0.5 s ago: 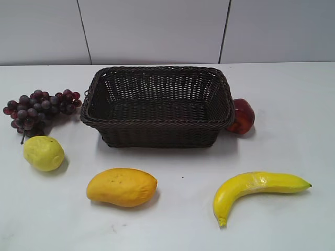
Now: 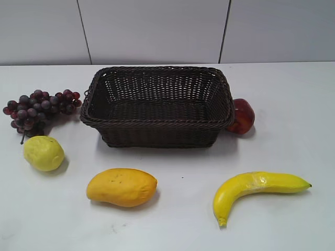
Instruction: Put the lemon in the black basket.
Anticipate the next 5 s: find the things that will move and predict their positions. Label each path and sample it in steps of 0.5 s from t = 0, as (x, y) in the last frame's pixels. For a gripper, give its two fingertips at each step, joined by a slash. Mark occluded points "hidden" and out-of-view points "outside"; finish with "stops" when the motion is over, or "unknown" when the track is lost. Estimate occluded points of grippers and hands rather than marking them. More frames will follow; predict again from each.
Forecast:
yellow lemon: (43, 153) (43, 153) (43, 153) (43, 153) (43, 153) (43, 153) (38, 158) (69, 123) (114, 76) (144, 65) (163, 89)
robot's left gripper: outside outside outside outside/(7, 108) (30, 153)/(61, 135) (28, 154)/(61, 133) (31, 169)/(61, 150) (22, 126)/(52, 112) (92, 35)/(120, 28) (140, 76)/(169, 75) (112, 70)/(142, 71)

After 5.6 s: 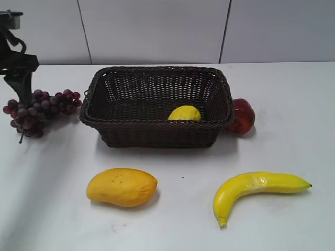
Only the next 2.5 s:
robot's left gripper: (4, 97)/(36, 100) outside outside stops

